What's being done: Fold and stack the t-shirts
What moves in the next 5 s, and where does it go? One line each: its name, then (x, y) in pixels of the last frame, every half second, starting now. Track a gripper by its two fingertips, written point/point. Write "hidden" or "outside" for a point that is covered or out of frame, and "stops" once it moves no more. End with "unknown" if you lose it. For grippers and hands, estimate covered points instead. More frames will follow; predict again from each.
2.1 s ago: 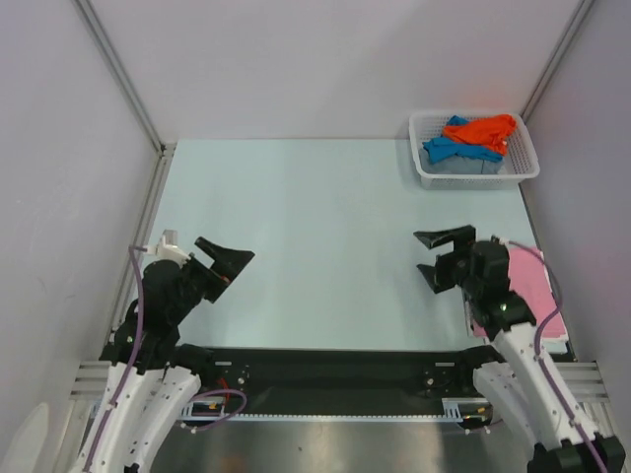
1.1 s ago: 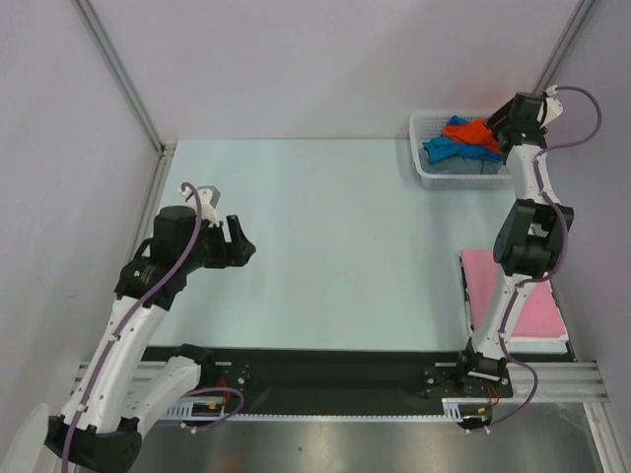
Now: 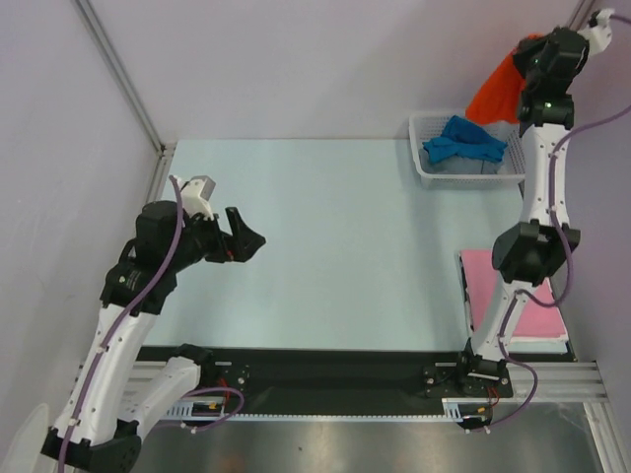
orange t-shirt: (505, 87) (373, 222) (350, 241) (345, 244) (345, 244) (348, 237) (358, 204) (381, 169) (277, 228) (312, 217) (341, 252)
robot's left gripper: (233, 236)/(263, 238) (226, 246)/(256, 245) (287, 268)/(309, 266) (319, 241)/(336, 240) (296, 250)/(313, 249) (286, 258)/(302, 258) (273, 258)/(291, 258) (241, 249)/(264, 250) (204, 261)/(230, 260) (192, 258)/(221, 254) (242, 264)/(267, 259)
robot's right gripper: (522, 42)/(522, 42) (362, 140)/(386, 157) (389, 249)/(396, 253) (367, 248)/(382, 254) (363, 250)/(374, 254) (363, 251)/(374, 254) (363, 215)/(363, 215) (372, 97)/(372, 97) (260, 120)/(260, 120) (393, 145)/(393, 145) (414, 231)/(432, 240)

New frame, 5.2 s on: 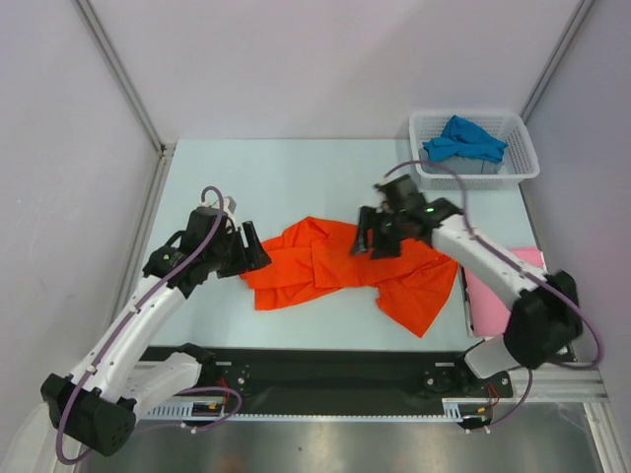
robot's left gripper: (245, 265)/(269, 259) (239, 269)/(258, 261) (240, 272)/(259, 264) (241, 272)/(259, 265) (235, 273)/(256, 264) (229, 291)/(252, 276) (233, 282)/(246, 271) (232, 279)/(240, 273) (228, 279)/(239, 270) (232, 278)/(241, 272) (233, 288)/(242, 281)
robot's right gripper: (353, 253)/(371, 256) (314, 277)/(321, 282) (313, 278)/(323, 286) (318, 280)/(318, 280) (398, 308)/(398, 308) (429, 309)/(429, 309) (431, 307)/(431, 307) stops

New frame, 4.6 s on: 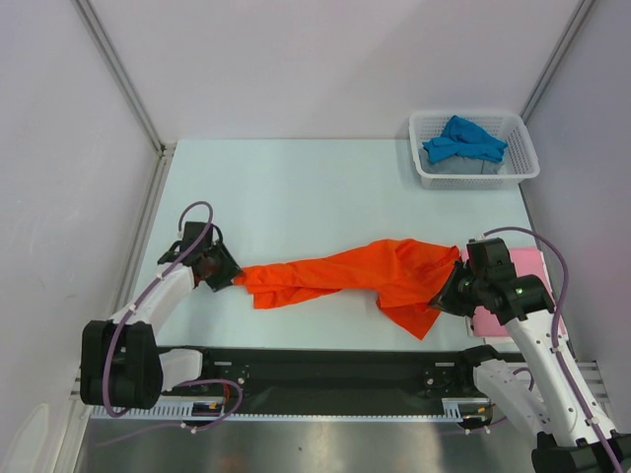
orange t-shirt: (361, 279) (361, 279) (362, 278) (338, 260) (334, 204) (335, 170) (328, 178) (320, 230) (312, 181) (313, 208) (311, 238)
robot's left gripper: (231, 282)/(242, 274) (235, 286)/(241, 280) (237, 277)/(237, 277) (212, 211)/(212, 211) (180, 139)/(180, 139) (153, 102)/(153, 102) (84, 127)/(84, 127) (106, 98)/(106, 98) (114, 106)/(114, 106) (67, 164)/(67, 164) (121, 118)/(121, 118)
robot's right gripper: (431, 304)/(431, 304) (431, 303)/(431, 303) (431, 302)/(431, 302) (433, 231)/(433, 231) (473, 117)/(473, 117) (499, 73)/(499, 73) (565, 94)/(565, 94) (524, 67)/(524, 67) (507, 71)/(507, 71) (541, 137)/(541, 137) (490, 82)/(490, 82)

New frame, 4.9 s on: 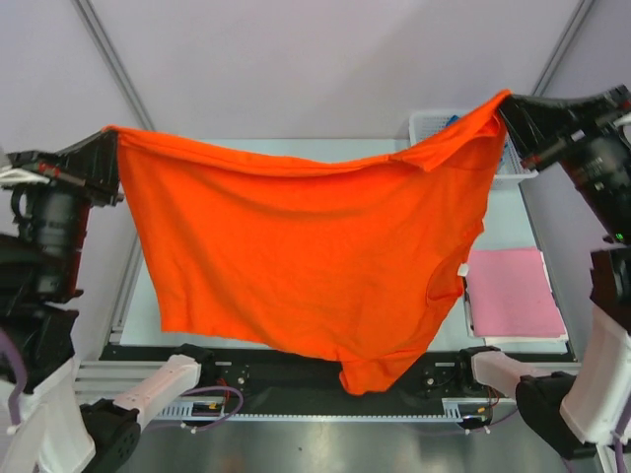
orange t-shirt: (311, 247) (314, 178) (311, 127) (303, 172) (319, 232) (325, 247) (324, 239) (324, 250) stops
robot's left gripper: (113, 125)/(113, 125) (150, 75)/(150, 75) (149, 70)/(149, 70) (83, 119)/(83, 119) (191, 152)/(191, 152) (213, 170)/(213, 170) (220, 168)/(220, 168) (224, 194)/(224, 194) (227, 217)/(227, 217) (229, 224)/(229, 224) (225, 198)/(225, 198)
robot's right gripper: (497, 90)/(497, 90) (461, 39)/(461, 39) (467, 36)/(467, 36) (508, 87)/(508, 87) (433, 122)/(433, 122) (397, 128)/(397, 128) (390, 131)/(390, 131) (394, 171)/(394, 171) (396, 204)/(396, 204) (398, 214)/(398, 214) (397, 210)/(397, 210)

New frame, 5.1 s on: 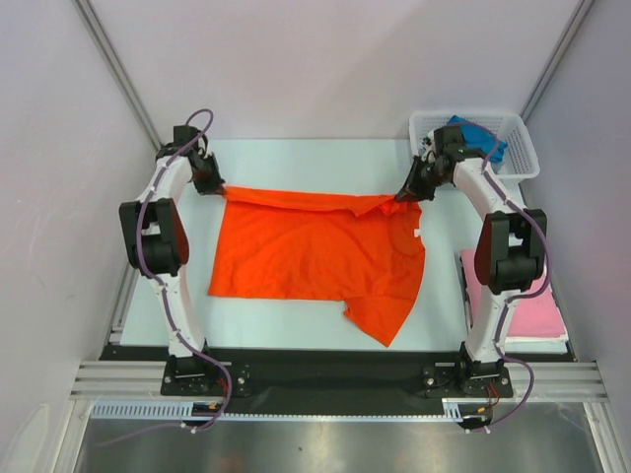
robot's left gripper: (224, 193)/(224, 193) (228, 205)/(228, 205) (228, 218)/(228, 218) (228, 219)/(228, 219) (228, 220)/(228, 220) (227, 220)/(227, 220) (227, 220)/(227, 220) (227, 220)/(227, 220) (227, 220)/(227, 220) (202, 229)/(226, 220) (226, 228)/(233, 224)
robot's right gripper: (397, 201)/(397, 201) (398, 199)/(398, 199) (400, 215)/(400, 215) (402, 228)/(402, 228) (401, 232)/(401, 232) (398, 234)/(398, 234) (397, 238)/(397, 238) (395, 241)/(395, 241) (398, 241)/(398, 241) (401, 236)/(420, 243) (409, 232)/(421, 238)

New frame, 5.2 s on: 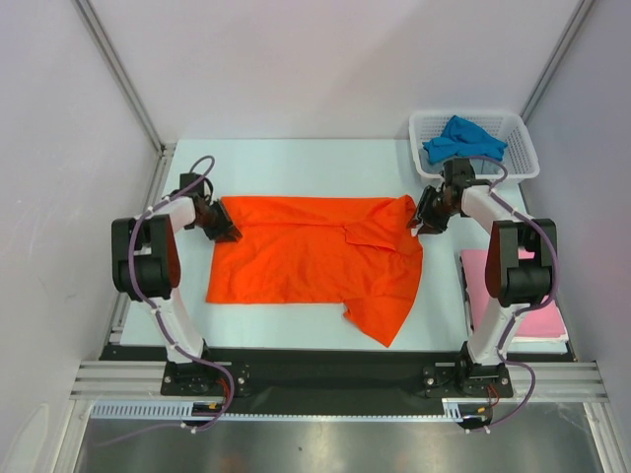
orange t-shirt: (320, 258) (319, 259) (318, 259) (318, 259) (315, 260) (306, 260) (301, 261) stops
robot's left gripper: (236, 239)/(240, 236) (219, 241)/(221, 238) (205, 241)/(212, 236) (206, 237)/(223, 231) (209, 244)/(220, 241) (204, 243)/(204, 243) (186, 240)/(201, 235) (214, 208)/(221, 203) (219, 213)/(225, 208) stops
robot's right gripper: (409, 226)/(418, 232) (402, 209)/(411, 215) (394, 199)/(407, 211) (398, 197)/(412, 208) (401, 197)/(415, 207) (391, 202)/(403, 212) (385, 189)/(393, 198) (385, 189)/(390, 197) (384, 195)/(389, 200) (390, 201)/(390, 201) (389, 200)/(392, 202)

